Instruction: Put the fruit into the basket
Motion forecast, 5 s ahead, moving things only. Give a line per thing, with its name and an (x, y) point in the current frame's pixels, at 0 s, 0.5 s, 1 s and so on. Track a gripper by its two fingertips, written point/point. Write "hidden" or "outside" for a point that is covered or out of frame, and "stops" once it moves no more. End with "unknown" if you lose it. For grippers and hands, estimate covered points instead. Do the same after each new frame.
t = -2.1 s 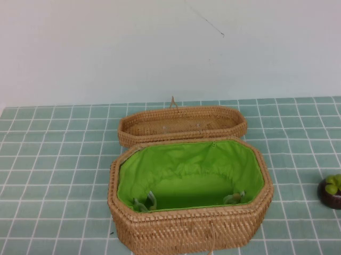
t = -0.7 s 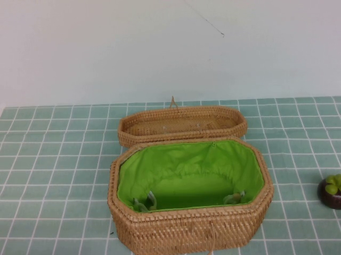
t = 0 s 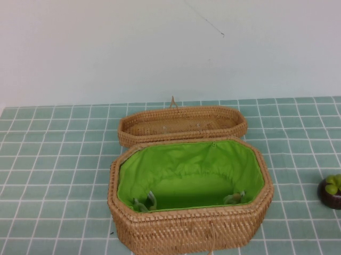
robot's right gripper: outside outside outside outside outside outside (339, 137)/outside (333, 169)/outside (328, 172)/outside (328, 181)/outside (315, 184)/outside

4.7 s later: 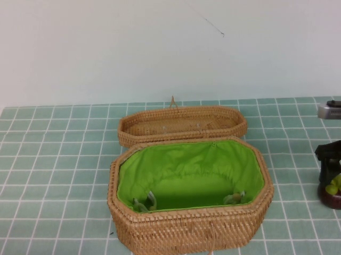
dark purple mangosteen: (334, 192) (330, 192) (329, 193) (331, 181) (292, 135) (227, 151) (202, 181) (200, 188) (173, 203) (168, 203) (169, 201)
robot's right gripper: (326, 181)/outside (316, 184)/outside (319, 195)/outside (322, 194)/outside (294, 115)/(322, 115) (198, 161)/(223, 151) (192, 187)/(218, 176) (190, 173)/(219, 160) (206, 149)/(215, 145) (318, 26)/(318, 26) outside

